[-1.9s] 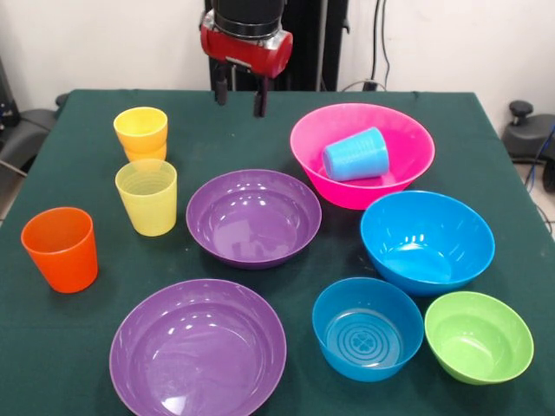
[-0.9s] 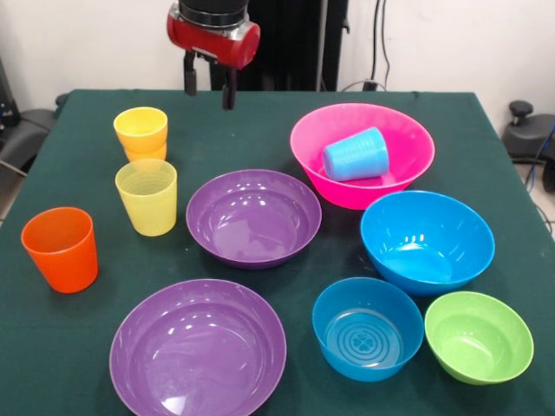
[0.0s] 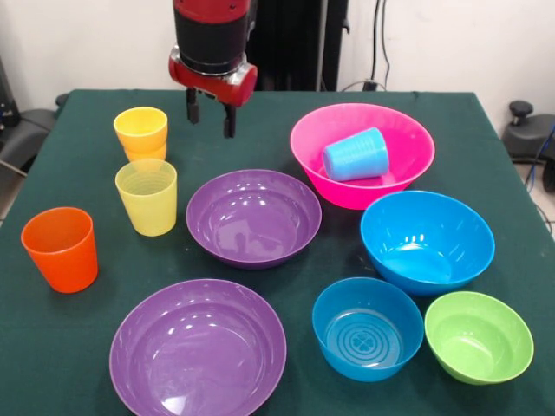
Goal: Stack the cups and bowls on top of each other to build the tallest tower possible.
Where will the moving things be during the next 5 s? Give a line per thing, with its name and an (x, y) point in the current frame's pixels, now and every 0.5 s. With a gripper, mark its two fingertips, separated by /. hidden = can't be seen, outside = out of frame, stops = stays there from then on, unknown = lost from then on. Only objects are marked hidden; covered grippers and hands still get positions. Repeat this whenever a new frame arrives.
pale yellow translucent cup: (148, 197) (148, 197) (148, 197) (148, 197) (145, 194) (142, 190) (141, 188) (139, 185) (139, 185) (136, 177) (135, 174)
gripper: (226, 136)/(201, 125) (229, 139)/(204, 129) (213, 150)/(188, 138) (177, 180)/(151, 167) (161, 199)/(135, 185) (158, 197)/(133, 183) (157, 194)/(132, 179) (157, 193)/(132, 178) (167, 202)/(143, 188) (165, 199)/(157, 195) (160, 197)/(160, 197)

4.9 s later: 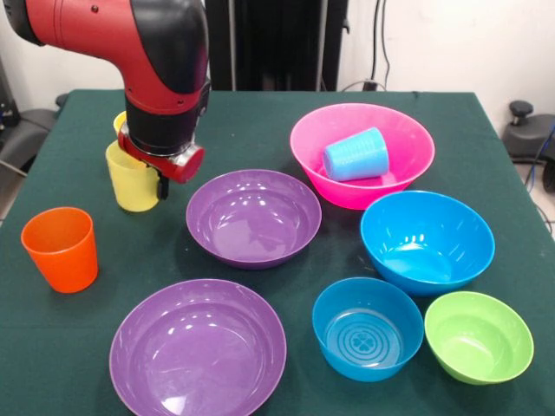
pale yellow translucent cup: (134, 174) (135, 172) (127, 166) (142, 152) (164, 144) (198, 155) (219, 162) (233, 162) (244, 164) (245, 175) (239, 186)
gripper: (160, 197)/(160, 197) (159, 197)/(159, 197) (151, 191)/(151, 191) (155, 173)/(155, 173) (189, 170)/(189, 170) (221, 183)/(221, 183) (241, 189)/(241, 189) (256, 188)/(256, 188) (268, 190)/(268, 190) (266, 201)/(266, 201) (256, 215)/(256, 215)

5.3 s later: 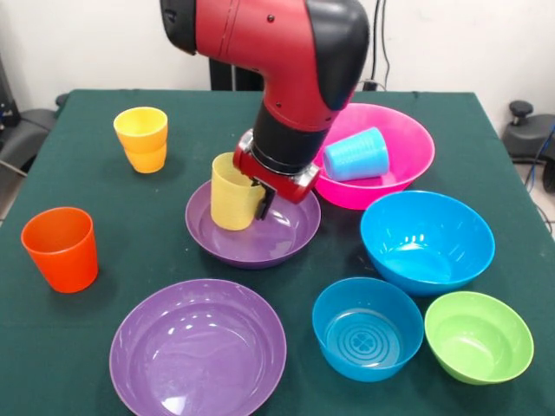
pale yellow translucent cup: (237, 191) (245, 191) (249, 191) (253, 191) (254, 191) (251, 194) (247, 196) stops
gripper: (255, 217)/(255, 217) (266, 215)/(266, 215) (268, 217)/(268, 217) (271, 216)/(271, 216) (273, 217)/(273, 217) (281, 222)/(266, 212) (285, 225)/(261, 209) (284, 225)/(260, 209) (281, 218)/(257, 202) (276, 198)/(252, 180) (279, 179)/(253, 161)

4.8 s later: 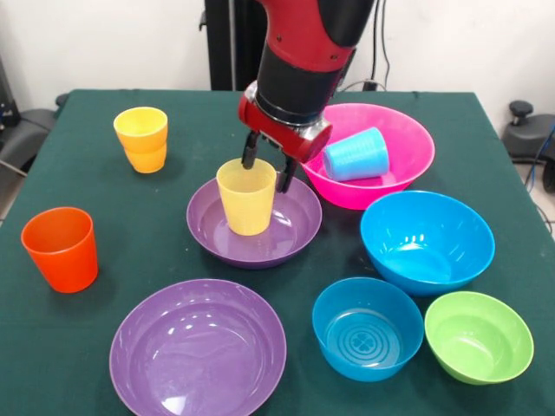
gripper: (278, 184)/(253, 166) (280, 164)/(254, 145) (281, 146)/(254, 127) (251, 123)/(225, 103) (189, 100)/(168, 80) (159, 101)/(139, 81) (161, 119)/(140, 99) (181, 121)/(158, 101) (225, 124)/(199, 104) (270, 143)/(241, 123) (298, 160)/(268, 140)

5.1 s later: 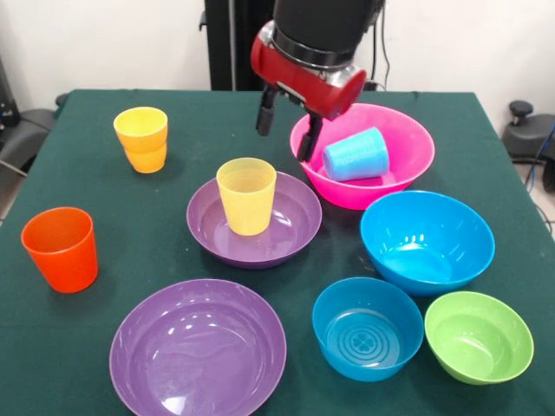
gripper: (292, 154)/(262, 134) (314, 176)/(286, 156) (328, 214)/(302, 191) (340, 242)/(315, 217) (349, 243)/(325, 216) (350, 242)/(325, 215) (350, 242)/(325, 215) (351, 233)/(327, 206) (368, 188)/(341, 159) (390, 190)/(361, 162) (392, 233)/(361, 205)

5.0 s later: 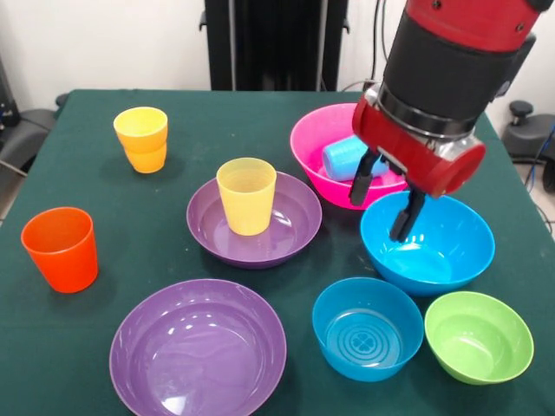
gripper: (388, 239)/(358, 211) (377, 261)/(350, 234) (374, 277)/(349, 250) (389, 298)/(363, 272) (402, 298)/(374, 271) (389, 298)/(362, 270) (379, 296)/(352, 268) (368, 291)/(345, 263) (356, 295)/(335, 268) (351, 301)/(331, 275) (349, 309)/(328, 282)

